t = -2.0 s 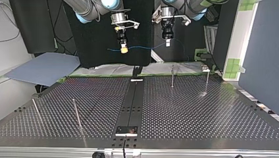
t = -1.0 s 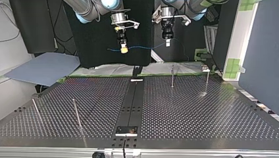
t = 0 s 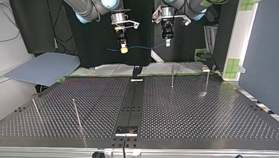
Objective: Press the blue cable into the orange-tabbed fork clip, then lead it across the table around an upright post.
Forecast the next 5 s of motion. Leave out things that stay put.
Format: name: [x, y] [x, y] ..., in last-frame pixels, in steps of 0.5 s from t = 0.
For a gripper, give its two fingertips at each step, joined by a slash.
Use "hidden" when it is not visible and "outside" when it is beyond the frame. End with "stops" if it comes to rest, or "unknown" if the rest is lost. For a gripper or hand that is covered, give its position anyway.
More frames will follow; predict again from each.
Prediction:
blue cable: [153, 48] [153, 48] [153, 48] [153, 48] [155, 46] [156, 44] [155, 44] [155, 43] [154, 46] [160, 48] [161, 48]
left gripper: [124, 53]/[125, 51] [124, 53]/[125, 51] [124, 53]/[125, 51] [125, 52]/[125, 50] [127, 50]/[127, 47] [128, 47]/[128, 45] [127, 48]/[128, 46] [127, 49]/[127, 47] [124, 53]/[125, 51] [130, 57]/[131, 55] [132, 54]/[132, 52]
right gripper: [168, 46]/[167, 45] [168, 46]/[167, 45] [168, 46]/[167, 45] [168, 46]/[167, 45] [168, 46]/[167, 45] [168, 46]/[167, 44] [167, 44]/[166, 42] [166, 41]/[166, 40] [169, 45]/[168, 43] [173, 46]/[172, 45] [180, 48]/[179, 46]

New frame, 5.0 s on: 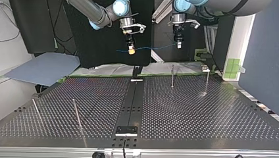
blue cable: [161, 48] [164, 50] [164, 55] [164, 58] [163, 60] [162, 61] [162, 63] [161, 63] [161, 64] stops
left gripper: [132, 54]/[132, 52] [135, 55]/[135, 53] [136, 59]/[136, 57] [136, 63]/[137, 61] [135, 66]/[136, 64] [134, 68]/[135, 66] [133, 69]/[134, 67] [133, 69]/[133, 67] stops
right gripper: [180, 48]/[179, 46] [187, 52]/[186, 50] [184, 55]/[183, 53] [182, 56]/[181, 54] [181, 58]/[180, 57] [180, 61]/[179, 59] [179, 63]/[178, 61] [180, 65]/[179, 63] [180, 67]/[179, 65] [181, 68]/[180, 66] [181, 70]/[181, 68]

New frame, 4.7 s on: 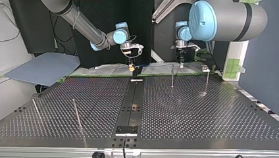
blue cable: [162, 65] [161, 66] [161, 66] [161, 68] [160, 71] stops
left gripper: [132, 71]/[133, 69] [131, 71]/[132, 69] [131, 71]/[131, 69] [130, 72]/[131, 70] [128, 75]/[129, 73] stops
right gripper: [182, 68]/[181, 66] [181, 71]/[180, 69] [181, 73]/[180, 71] [182, 75]/[181, 72] [182, 77]/[181, 75] [184, 79]/[183, 76] [185, 76]/[184, 74] [183, 72]/[182, 69] [179, 66]/[178, 64] [176, 63]/[175, 62] [175, 64]/[174, 62]

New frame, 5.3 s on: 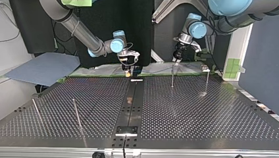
right gripper: [177, 65]/[174, 62] [178, 65]/[175, 62] [177, 64]/[174, 60] [175, 63]/[173, 59] [175, 62]/[173, 58] [177, 60]/[175, 56] [177, 60]/[175, 56] [176, 60]/[175, 56] [175, 60]/[174, 56] [170, 62]/[169, 58] [166, 65]/[165, 61]

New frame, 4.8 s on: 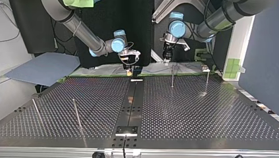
blue cable: [156, 72] [156, 72] [156, 72] [156, 73] [156, 74] [156, 74] [156, 74] [155, 74] [154, 75] [153, 77] [151, 80]
left gripper: [129, 76]/[130, 73] [129, 76]/[130, 73] [129, 76]/[130, 73] [129, 76]/[130, 73] [129, 76]/[130, 73] [129, 76]/[130, 73] [129, 76]/[130, 74] [129, 77]/[130, 74] [129, 80]/[130, 77] [128, 82]/[129, 80] [126, 88]/[127, 85]
right gripper: [166, 65]/[165, 61] [166, 66]/[164, 62] [166, 67]/[165, 64] [166, 70]/[165, 67] [165, 73]/[165, 70] [166, 76]/[165, 73] [166, 75]/[165, 72] [166, 75]/[165, 72] [163, 77]/[162, 75] [160, 79]/[160, 77] [157, 82]/[157, 80]

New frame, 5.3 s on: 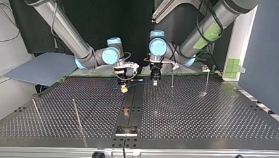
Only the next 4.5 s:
blue cable: [150, 83] [146, 93] [141, 98] [135, 104] [130, 110] [120, 113] [110, 115] [101, 112] [93, 112] [88, 117]
left gripper: [124, 92]/[125, 89] [119, 102]/[120, 98] [110, 108]/[112, 104] [102, 115]/[104, 110] [93, 122]/[96, 117] [79, 124]/[83, 119] [65, 127]/[70, 121] [53, 128]/[58, 122] [44, 128]/[50, 121] [38, 126]/[44, 120]
right gripper: [156, 85]/[155, 82] [153, 96]/[153, 93] [149, 102]/[149, 99] [145, 109]/[145, 105] [140, 115]/[141, 111] [130, 117]/[131, 113] [119, 118]/[121, 114] [110, 115]/[112, 111] [103, 115]/[105, 111] [95, 121]/[98, 117]

